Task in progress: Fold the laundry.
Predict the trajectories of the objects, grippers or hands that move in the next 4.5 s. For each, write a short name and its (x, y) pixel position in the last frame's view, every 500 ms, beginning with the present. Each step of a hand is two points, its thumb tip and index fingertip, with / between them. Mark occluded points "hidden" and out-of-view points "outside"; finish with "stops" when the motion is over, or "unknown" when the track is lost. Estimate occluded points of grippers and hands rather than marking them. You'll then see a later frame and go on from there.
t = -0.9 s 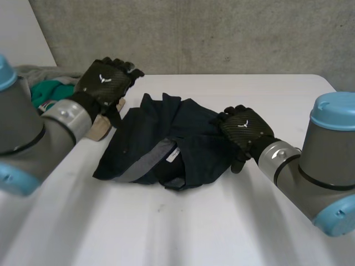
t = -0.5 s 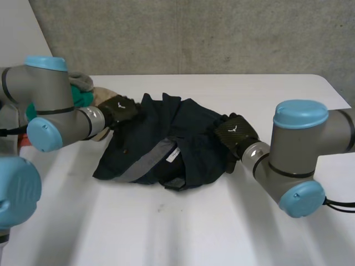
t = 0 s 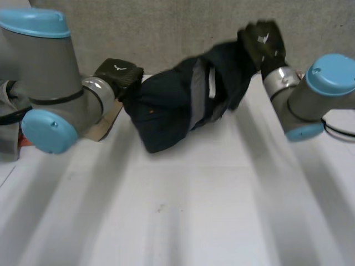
dark navy shorts: (189, 97) (215, 132) (215, 132) (201, 124) (192, 136) (183, 147) (182, 149) (181, 150) (186, 164) (195, 171)
left black-gloved robot hand: (129, 102)/(139, 89) (160, 135)/(168, 83) (165, 144)/(181, 122) (139, 118)/(148, 105) (128, 91)/(133, 58) (117, 64)/(119, 11) (123, 187)/(133, 145) (124, 217)/(137, 189) (117, 215)/(131, 197) (124, 171)/(136, 153)
right black-gloved robot hand: (251, 64)/(241, 43) (269, 88)/(268, 40) (256, 171)/(243, 151) (265, 141)/(260, 129) (258, 102)/(257, 68) (251, 63)/(255, 7) (260, 163)/(248, 124) (256, 189)/(237, 157) (268, 190)/(254, 171) (266, 174)/(252, 158)

